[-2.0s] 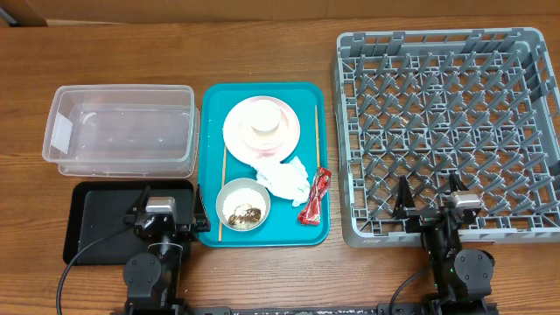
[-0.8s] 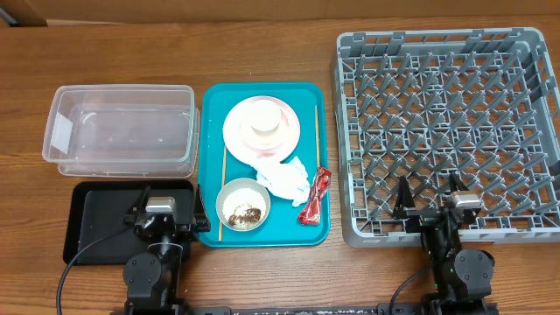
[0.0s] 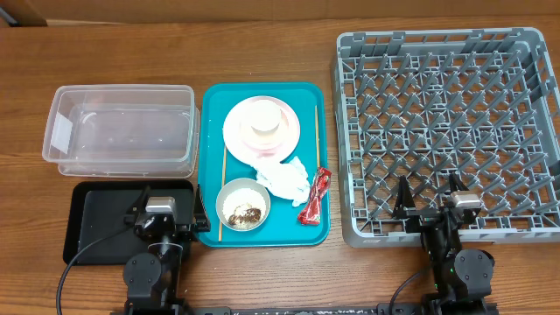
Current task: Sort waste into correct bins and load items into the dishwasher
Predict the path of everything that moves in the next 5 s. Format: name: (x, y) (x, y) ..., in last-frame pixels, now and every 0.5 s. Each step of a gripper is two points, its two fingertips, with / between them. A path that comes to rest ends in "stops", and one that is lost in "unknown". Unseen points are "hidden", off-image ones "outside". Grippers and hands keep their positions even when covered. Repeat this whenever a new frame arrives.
robot's left gripper: (149, 187)/(196, 186) (149, 187)/(196, 186) (149, 187)/(196, 186) (150, 182)/(197, 182) (143, 179)/(191, 183) (177, 143)/(220, 137) (233, 159)/(257, 130) (262, 165)/(262, 165) (255, 165)/(266, 162) (245, 162)/(262, 158) (242, 170)/(261, 166)

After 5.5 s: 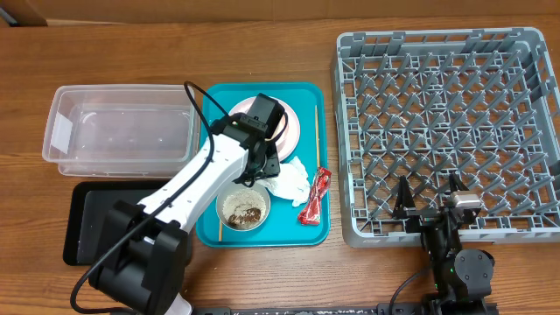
crumpled white napkin: (283, 180) (283, 180) (283, 180) (284, 181) (284, 182) (284, 183) (288, 164) (235, 141) (175, 131) (156, 131) (147, 134)
robot's left gripper: (248, 172)/(266, 169) (248, 176)/(266, 173) (251, 175)/(269, 172) (254, 174)/(272, 171) (257, 179)/(272, 176) (265, 177)/(265, 177) (274, 148)/(274, 148) (222, 126)/(222, 126) (151, 125)/(151, 125) (127, 122)/(127, 122) (131, 128)/(131, 128)

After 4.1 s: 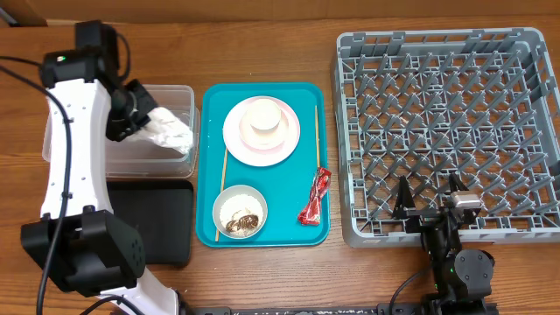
crumpled white napkin: (163, 129) (154, 132) (148, 135) (152, 140) (157, 145) stops
robot's left gripper: (141, 126)/(141, 126) (126, 122)/(126, 122) (134, 131)/(134, 131) (143, 140)/(144, 140) (140, 146)/(151, 140) (143, 137)/(150, 133) (185, 122)/(185, 122) (264, 135)/(264, 135) (313, 168)/(315, 168) (298, 163)/(342, 173) (305, 169)/(349, 181)

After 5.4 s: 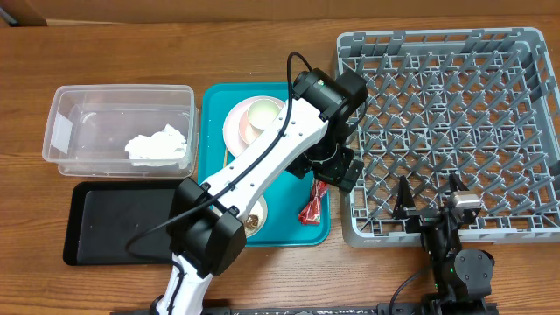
red wrapper: (315, 196) (315, 196) (315, 196) (315, 196) (315, 196) (311, 197) (307, 197) (293, 174) (250, 138) (192, 132) (170, 133)
robot's left gripper: (303, 178)/(346, 193) (306, 188)/(333, 198) (314, 186)/(322, 189) (314, 182)/(325, 186) (312, 186)/(323, 190) (305, 197)/(318, 201) (310, 201)/(310, 201) (306, 174)/(306, 174) (232, 121)/(232, 121) (166, 117)/(166, 116) (166, 134)/(171, 131)

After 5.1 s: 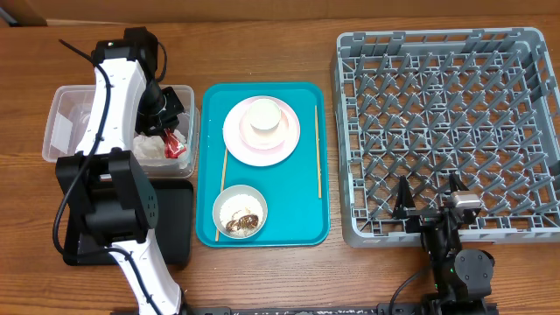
robot's left gripper: (166, 134)/(171, 131) (162, 128)/(163, 127) (191, 138)/(191, 138) (263, 161)/(264, 161) (283, 213)/(283, 213) (265, 205)/(276, 207) (265, 208)/(272, 209) (266, 209)/(273, 210) (262, 208)/(270, 209) (266, 213)/(269, 213) (267, 214)/(267, 214)

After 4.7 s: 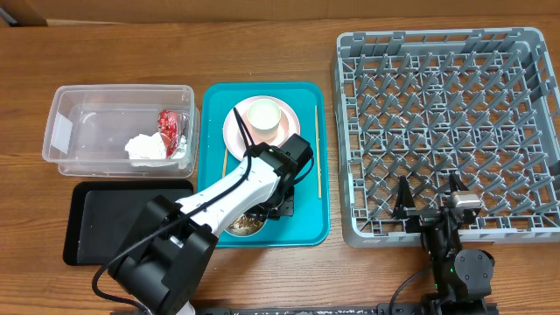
grey bowl: (242, 210) (239, 211) (235, 206) (221, 193) (191, 183) (158, 191) (138, 206) (122, 197) (127, 190) (131, 187) (135, 183)
brown food scrap: (244, 222) (241, 223) (239, 219) (225, 206) (195, 195) (159, 203) (138, 217) (124, 212) (124, 216) (121, 229) (119, 230)
white rice: (242, 213) (239, 213) (236, 209) (221, 196) (192, 185) (156, 195) (135, 215) (121, 219) (125, 226) (132, 227) (137, 225)
robot's left gripper: (267, 214)/(267, 214) (265, 215)/(265, 215) (261, 211)/(261, 211) (250, 201)/(250, 201) (221, 183)/(221, 183) (179, 182)/(179, 182) (142, 190)/(142, 190) (127, 182)/(127, 182) (130, 178)/(130, 178) (131, 176)/(131, 176) (134, 173)/(134, 173)

